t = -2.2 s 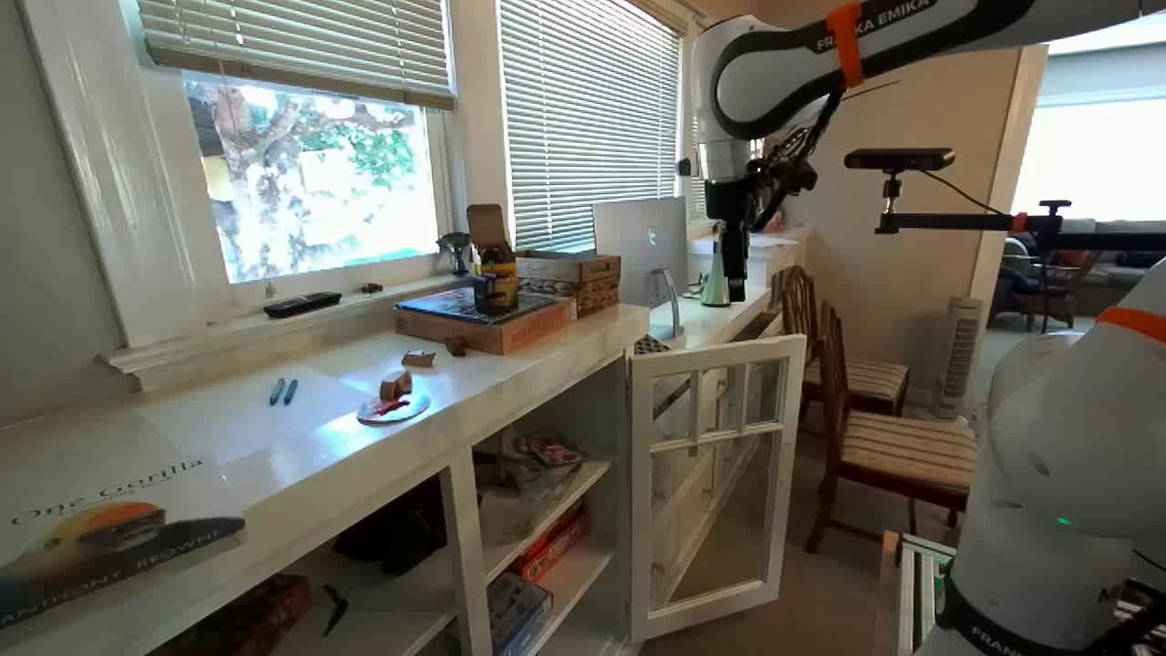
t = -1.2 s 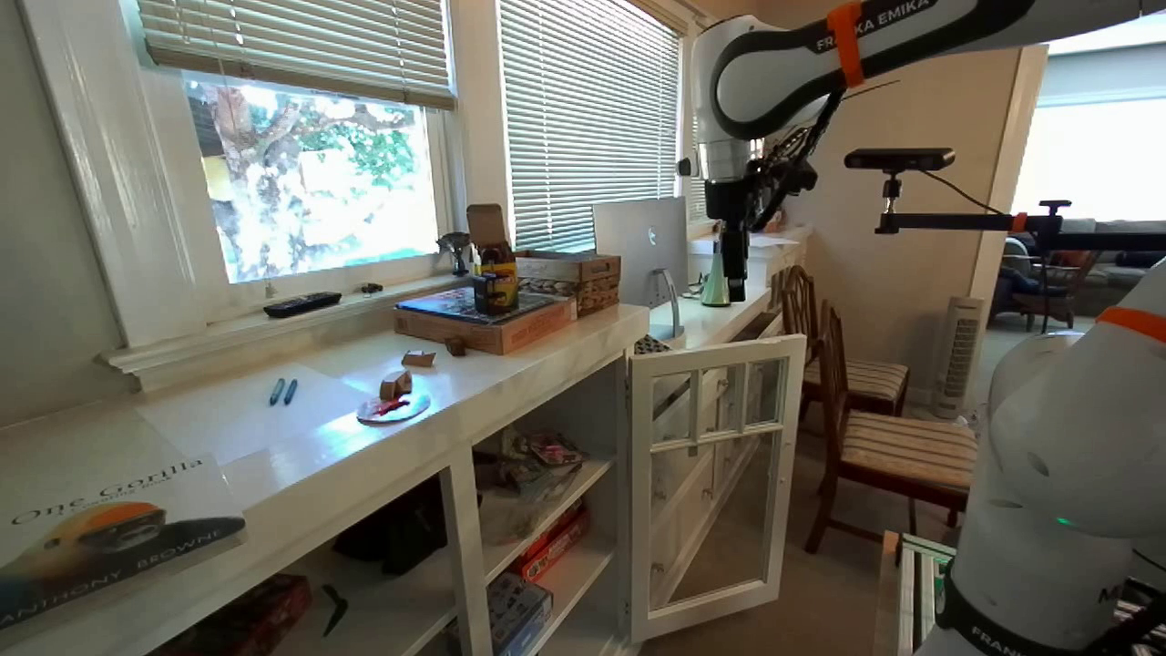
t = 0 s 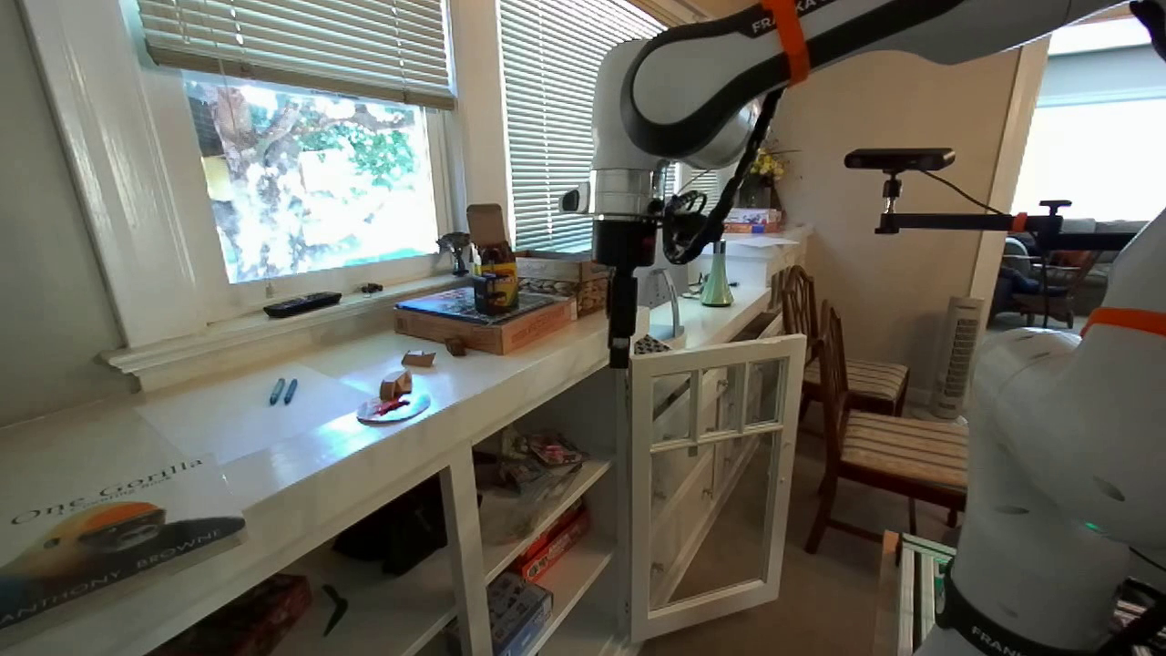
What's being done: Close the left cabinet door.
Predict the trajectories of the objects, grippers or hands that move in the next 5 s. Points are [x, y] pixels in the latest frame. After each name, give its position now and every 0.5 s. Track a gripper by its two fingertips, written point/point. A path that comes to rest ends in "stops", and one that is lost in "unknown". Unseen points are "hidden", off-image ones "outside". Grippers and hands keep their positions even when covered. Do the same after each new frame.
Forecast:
gripper: [618, 347]/[621, 366] [603, 359]/[617, 381] [603, 361]/[616, 383] [573, 408]/[569, 439] [519, 435]/[507, 470] [486, 466]/[466, 508] [468, 504]/[438, 560] [449, 542]/[411, 612] [431, 571]/[391, 651] [430, 570]/[385, 650] [420, 592]/outside

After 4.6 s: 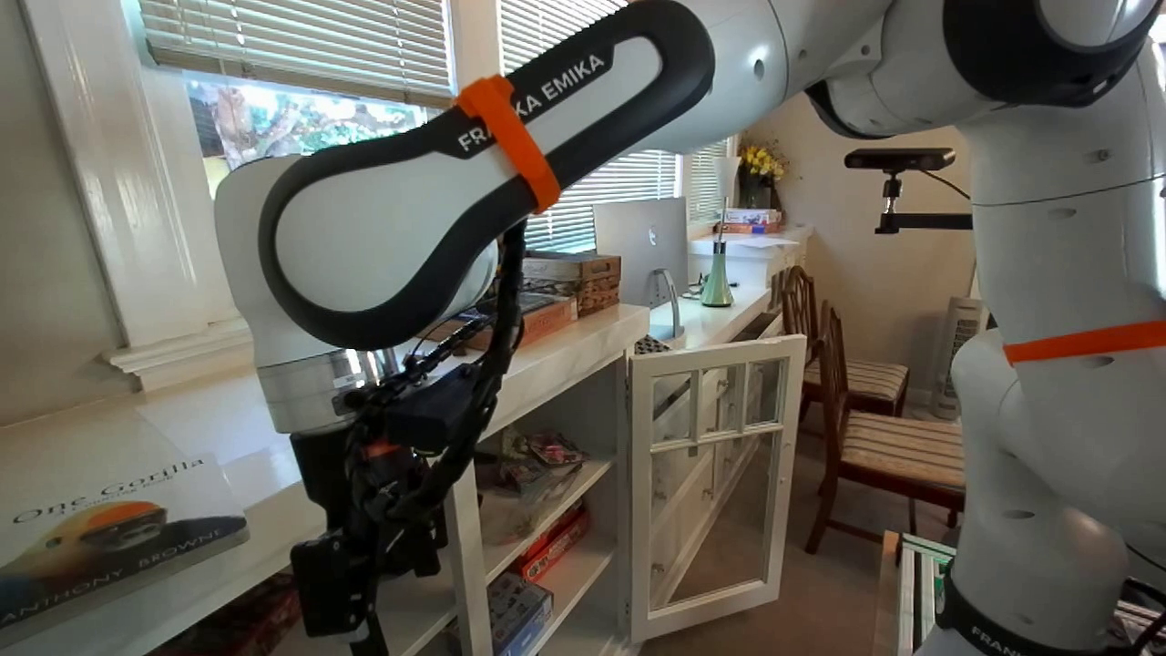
gripper: [429, 571]/[382, 652] [415, 601]/outside [383, 647]/outside outside outside outside outside outside outside outside outside

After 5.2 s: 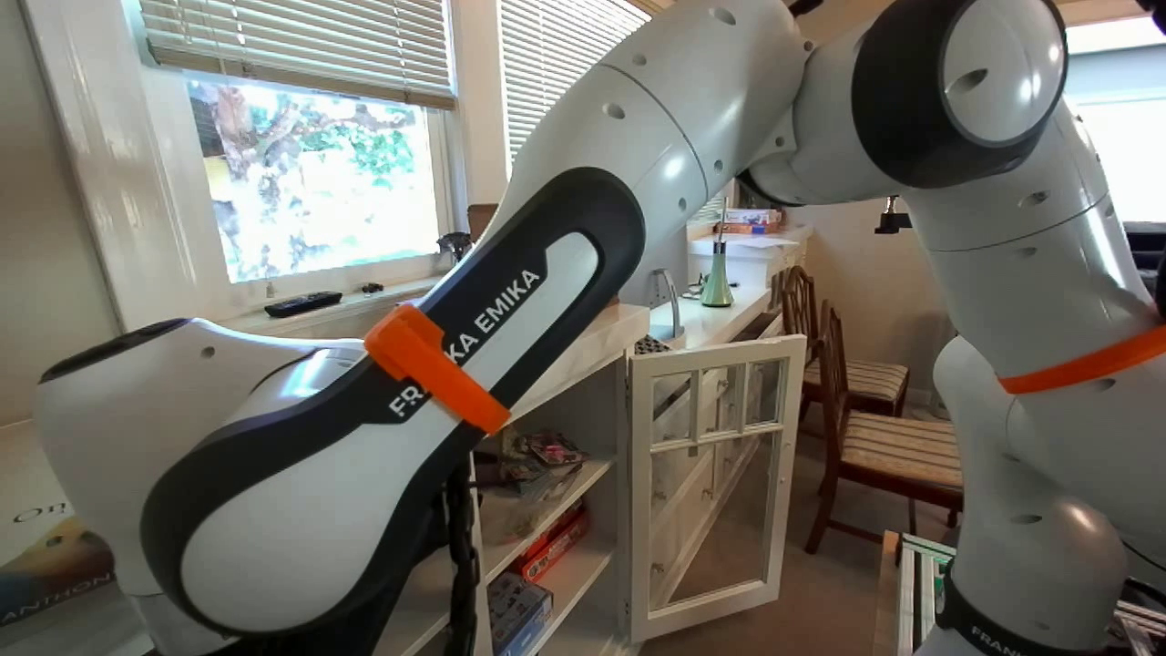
white glass-paned cabinet door: hidden hidden hidden hidden hidden hidden [525, 643] [507, 638] [483, 634] [465, 631] [452, 628]
gripper: outside outside [370, 645]/outside [406, 642]/outside [430, 630]/outside [449, 620]/outside [458, 605]/outside [475, 586]/outside [487, 571]/[440, 654] [499, 560]/[449, 637] [506, 541]/[456, 611]

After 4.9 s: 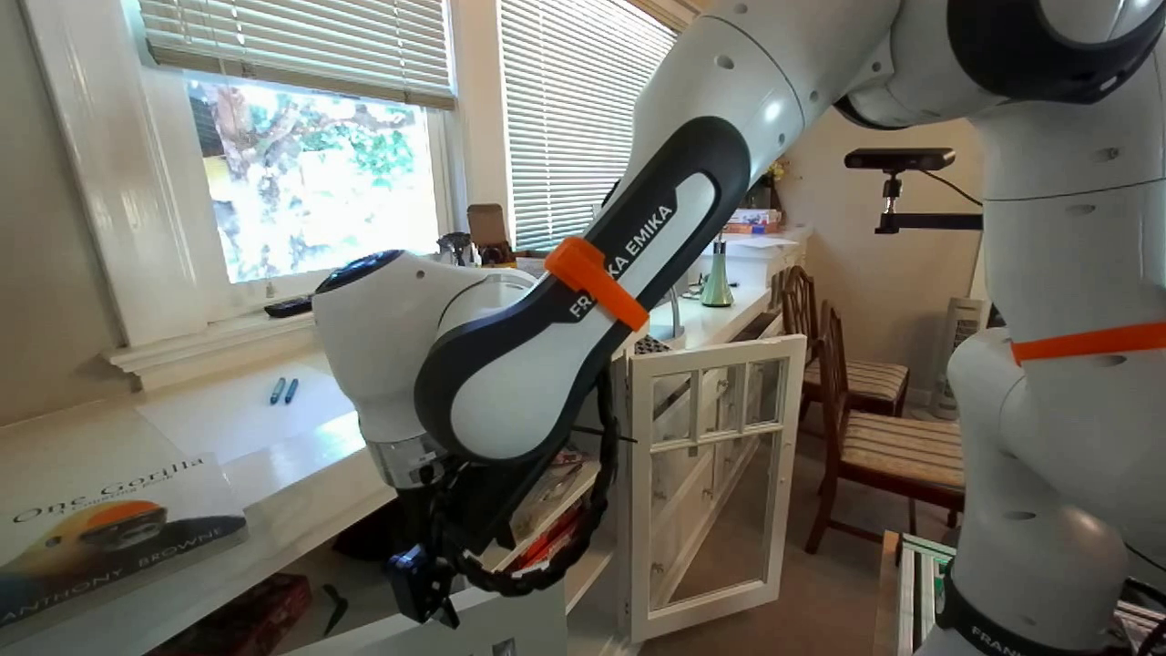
white glass-paned cabinet door: [454, 629] [449, 627] [447, 625] [443, 624] [443, 623] [444, 625] [444, 625] [443, 624] [439, 621] [432, 618] [422, 615]
gripper: [505, 546]/[454, 617] [510, 531]/[459, 597] [509, 535]/[457, 599] [489, 547]/[430, 610] [485, 573]/[431, 638] [489, 583]/[443, 651] [493, 589]/outside [506, 576]/[478, 646] [528, 548]/[503, 613] [539, 538]/[513, 602] [549, 526]/[523, 588]

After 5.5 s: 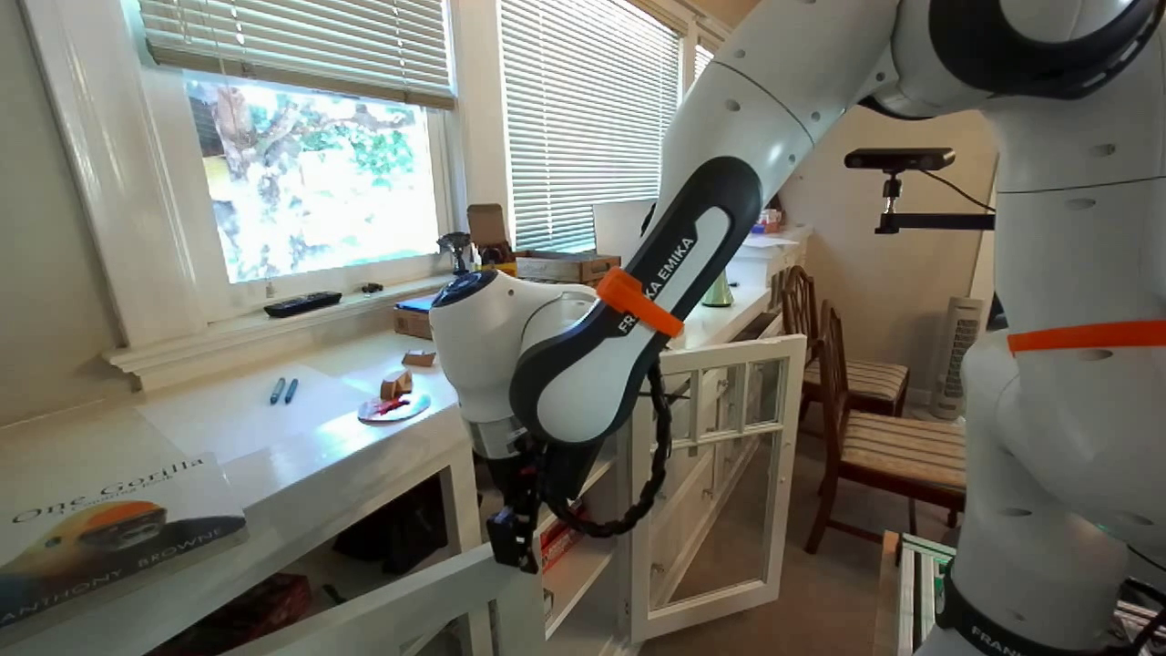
white glass-paned cabinet door: [412, 612] [405, 609] [399, 607] [395, 605] [392, 603] [384, 601] [384, 601] [391, 603] stops
gripper: [560, 510]/[532, 567] [566, 497]/[535, 551] [572, 486]/[536, 536] [574, 483]/[536, 531] [576, 479]/[537, 525] [568, 473]/[527, 516] [565, 468]/[522, 509] [576, 474]/[530, 514] [561, 479]/[509, 519] [576, 495]/[528, 540] [576, 497]/[532, 543]

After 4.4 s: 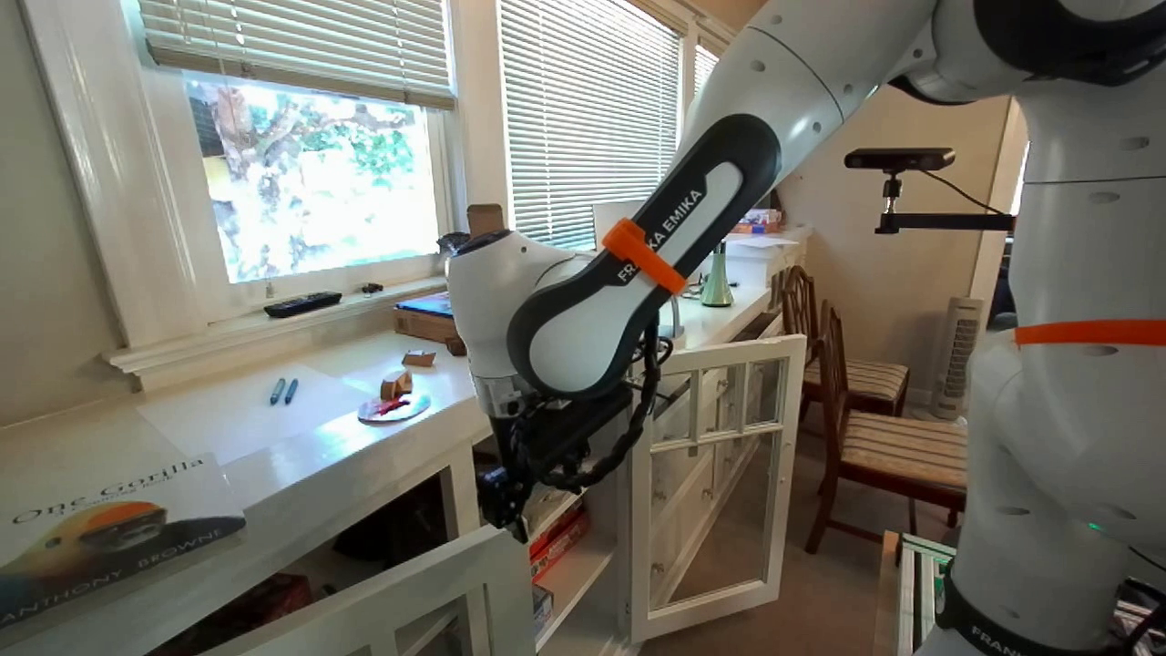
white glass-paned cabinet door: [401, 607] [400, 606] [384, 601] [367, 596] [363, 594] [357, 593] [351, 591] [344, 588] [339, 585] stops
gripper: [572, 491]/[524, 535] [579, 498]/[535, 545] [561, 497]/[513, 538] [555, 479]/[504, 512] [551, 476]/[497, 506] [543, 476]/[489, 504] [534, 479]/[482, 507] [523, 473]/[472, 502] [513, 473]/[462, 502] stops

